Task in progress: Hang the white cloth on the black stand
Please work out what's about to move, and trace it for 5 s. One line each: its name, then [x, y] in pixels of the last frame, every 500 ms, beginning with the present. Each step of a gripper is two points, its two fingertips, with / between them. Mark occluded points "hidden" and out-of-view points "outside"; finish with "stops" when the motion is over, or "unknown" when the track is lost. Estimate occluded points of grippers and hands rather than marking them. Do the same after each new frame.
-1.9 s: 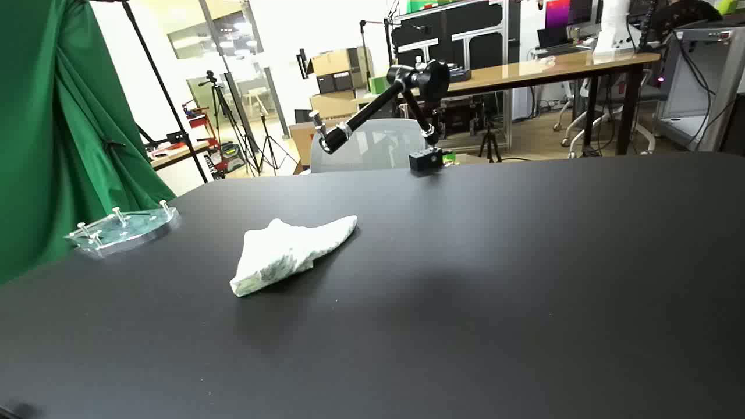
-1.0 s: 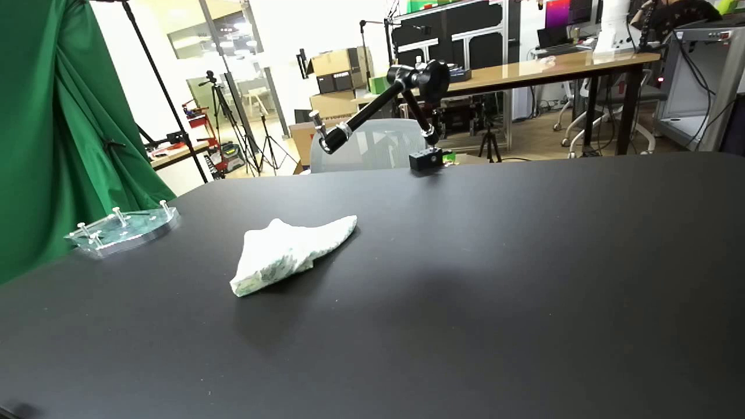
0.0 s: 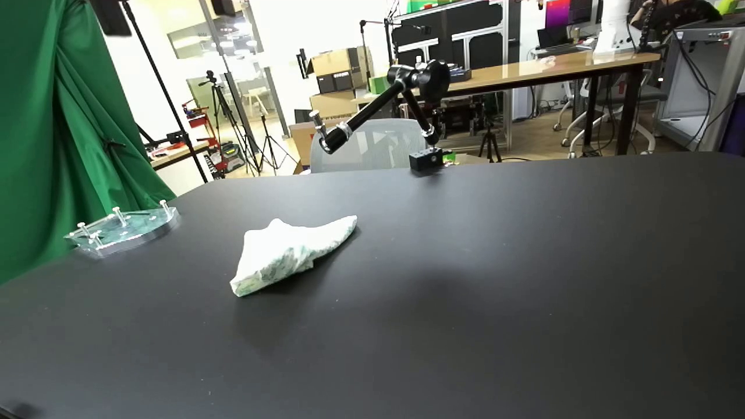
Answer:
white cloth with green pattern: [285, 250] [285, 250] [285, 250] [285, 250] [285, 250] [285, 250] [285, 251] [286, 250] [284, 234] [271, 190] [295, 140]
gripper: [224, 18]/[126, 37] [236, 85]/[154, 107] [246, 104]/[165, 127] [255, 175]/[182, 198] [269, 235]/[200, 263] [299, 260]/[233, 290] [291, 263]/[240, 287] [272, 270]/[252, 279] [259, 233]/[258, 233] [254, 153]/[253, 154] [287, 52]/[286, 53]

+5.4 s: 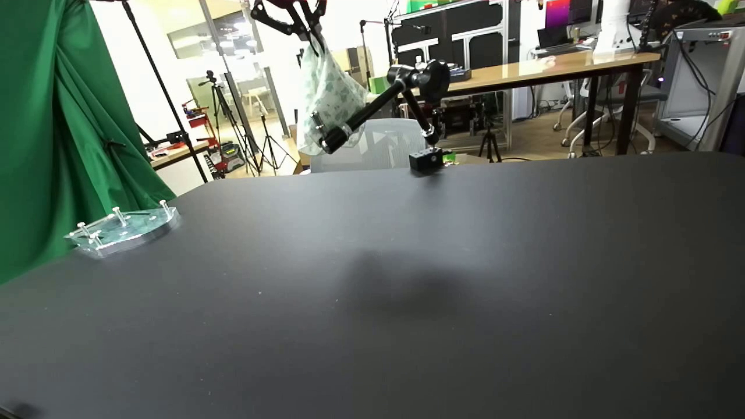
white cloth with green pattern: [329, 106] [331, 89] [329, 62] [326, 65] [323, 85] [320, 107] [323, 121] [328, 130] [331, 138] [335, 146] [347, 192]
gripper: [323, 55]/[322, 56] [322, 43]/[321, 44] outside outside [307, 25]/[306, 26] [301, 56]/[299, 56] [299, 80]/[297, 81] [299, 100]/[297, 101] [308, 104]/[284, 111] [309, 67]/[253, 84] [281, 18]/[215, 40]

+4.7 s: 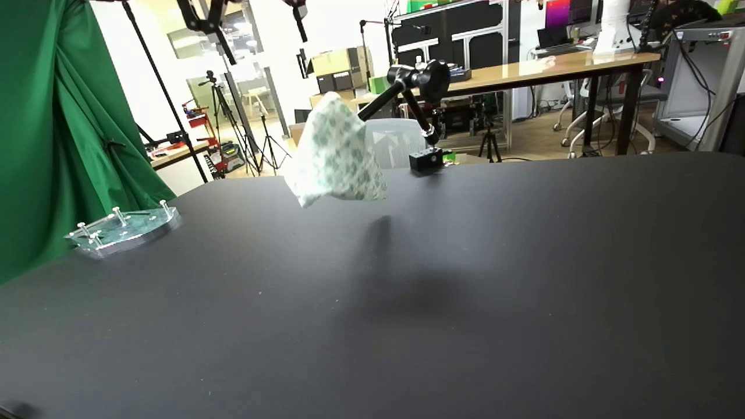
white cloth with green pattern: [334, 157] [353, 210] [357, 220] stops
gripper: [303, 44]/[240, 65] [272, 22]/[202, 44] [271, 81]/[195, 106] [271, 80]/[196, 104] [314, 115]/[247, 141] [335, 161]/[271, 182] [355, 149]/[298, 173] [347, 183]/[297, 201] [336, 218]/[289, 232] [347, 210]/[310, 221] [341, 217]/[327, 220]

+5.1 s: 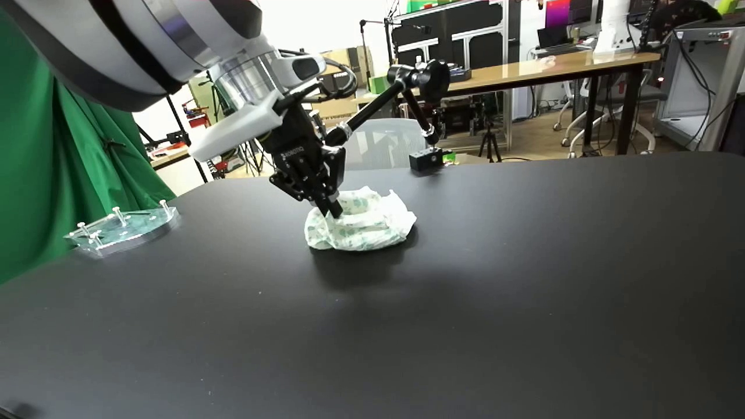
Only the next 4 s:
white cloth with green pattern: [359, 222] [352, 196] [324, 147] [308, 112] [316, 105] [331, 115] [336, 121] [335, 138] [333, 159]
gripper: [338, 216]/[331, 218] [333, 166]/[332, 166] [297, 75]/[296, 76] [280, 29]/[279, 29] [292, 20]/[291, 20] [314, 33]/[314, 33] [335, 44]/[335, 45] [357, 51]/[341, 64] [367, 40]/[326, 75]

